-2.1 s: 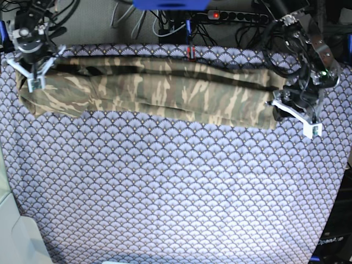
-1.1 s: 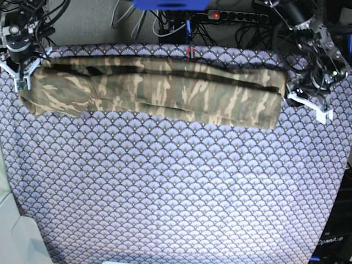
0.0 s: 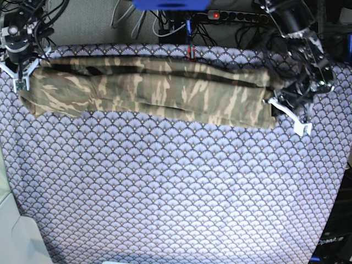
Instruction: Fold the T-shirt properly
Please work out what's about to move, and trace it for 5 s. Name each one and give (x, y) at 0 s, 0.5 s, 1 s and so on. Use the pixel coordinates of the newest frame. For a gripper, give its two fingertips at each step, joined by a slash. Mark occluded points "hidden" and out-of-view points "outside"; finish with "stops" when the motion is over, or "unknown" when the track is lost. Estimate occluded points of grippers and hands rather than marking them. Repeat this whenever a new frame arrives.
camouflage T-shirt: (151, 90) (158, 89) (178, 92) (169, 92) (148, 91) (142, 91) stops
robot's left gripper: (269, 110)/(266, 111) (280, 104)/(279, 104) (312, 114)/(311, 114) (271, 132)/(269, 132) (174, 127)/(173, 127) (135, 118)/(133, 118) (140, 110)/(138, 110) (132, 99)/(131, 99) (141, 107)/(129, 102) (229, 139)/(218, 140) (241, 136)/(230, 137)
robot's right gripper: (30, 75)/(25, 76) (30, 75)/(26, 75) (30, 74)/(26, 75) (33, 76)/(30, 77) (35, 72)/(32, 73) (36, 72)/(32, 73) (39, 71)/(36, 71) (39, 72)/(35, 73) (40, 73)/(34, 74) (28, 87)/(22, 88) (30, 87)/(21, 88)

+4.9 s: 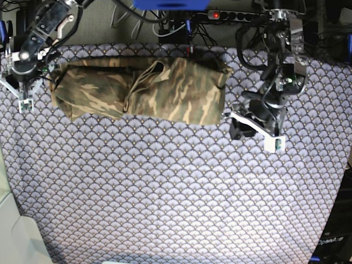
robot's left gripper: (241, 136)/(230, 137) (240, 128)/(229, 129) (240, 128)/(229, 129) (240, 128)/(229, 129) (239, 121)/(228, 122) (223, 123)/(212, 124) (216, 127)/(205, 128) stops
robot's right gripper: (30, 86)/(21, 87) (31, 86)/(23, 87) (34, 84)/(21, 86) (35, 93)/(21, 95) (33, 90)/(19, 92) (39, 92)/(25, 93) (27, 87)/(14, 88) (53, 100)/(39, 104) (62, 92)/(47, 97) (73, 86)/(59, 90) (56, 91)/(43, 93)

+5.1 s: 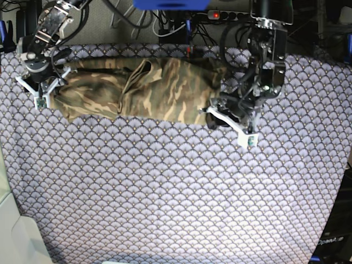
camouflage T-shirt: (137, 90) (138, 90) (127, 92) (124, 91) (123, 91) (123, 91) (123, 91) (120, 90) (117, 89) (114, 89) (114, 89)
robot's right gripper: (58, 90)/(45, 92) (58, 88)/(54, 89) (36, 100)/(34, 101) (38, 90)/(35, 90) (37, 91)/(29, 91) (34, 96)/(23, 95) (47, 85)/(37, 84) (47, 85)/(37, 84) (47, 88)/(43, 88) (33, 83)/(31, 83) (35, 84)/(34, 84)

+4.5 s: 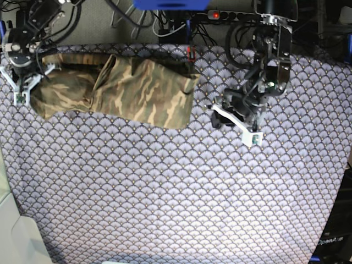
robot's left gripper: (222, 125)/(211, 125) (223, 125)/(212, 125) (223, 125)/(212, 125) (226, 129)/(214, 129) (226, 126)/(215, 126) (226, 125)/(215, 126) (224, 125)/(213, 125) (224, 125)/(213, 125) (224, 125)/(213, 125) (225, 117)/(214, 118) (224, 118)/(214, 119)
robot's right gripper: (33, 83)/(31, 83) (35, 84)/(34, 84) (43, 82)/(36, 83) (50, 81)/(40, 83) (22, 79)/(9, 78) (9, 72)/outside (23, 73)/(7, 72) (23, 87)/(7, 84) (31, 88)/(18, 85) (22, 91)/(12, 87) (27, 84)/(16, 79)

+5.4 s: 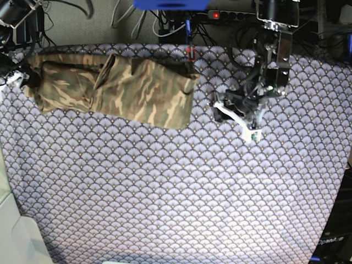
camouflage T-shirt: (114, 89) (114, 89) (108, 87) (106, 88) (114, 89) (127, 90) (142, 92) (157, 92) (167, 92) (169, 91) (172, 91)
robot's left gripper: (224, 118)/(214, 119) (225, 118)/(214, 119) (224, 118)/(214, 119) (224, 118)/(214, 118) (224, 118)/(214, 118) (225, 122)/(215, 123) (228, 127)/(217, 128) (232, 127)/(222, 127) (256, 125)/(246, 126) stops
robot's right gripper: (39, 82)/(29, 77) (43, 86)/(36, 82) (38, 80)/(37, 79) (34, 89)/(32, 90) (54, 102)/(52, 103) (104, 99)/(102, 100) (151, 105)/(149, 106) (203, 106)/(201, 106) (220, 104)/(218, 105) (203, 107)/(193, 110) (182, 121)/(171, 123)

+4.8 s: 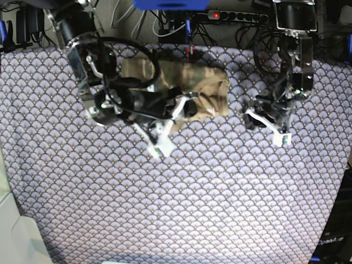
camouflage T-shirt: (172, 91) (172, 91) (168, 91) (163, 93) (159, 95) (160, 96) (157, 96) (155, 96) (155, 99) (152, 103) (152, 103)
robot's left gripper: (255, 127)/(245, 127) (247, 129)/(240, 130) (196, 113)/(195, 112) (207, 100)/(205, 100) (190, 120)/(189, 120) (177, 141)/(176, 141) (153, 148)/(152, 148) (140, 143)/(139, 143) (158, 163)/(157, 162) (205, 157)/(204, 157) (233, 121)/(232, 121)
robot's right gripper: (195, 110)/(185, 113) (152, 123)/(151, 123) (111, 118)/(110, 118) (103, 96)/(102, 96) (115, 86)/(114, 86) (135, 76)/(134, 76) (155, 62)/(153, 62) (175, 59)/(174, 59) (164, 55)/(163, 55) (105, 75)/(104, 75) (75, 62)/(74, 62)

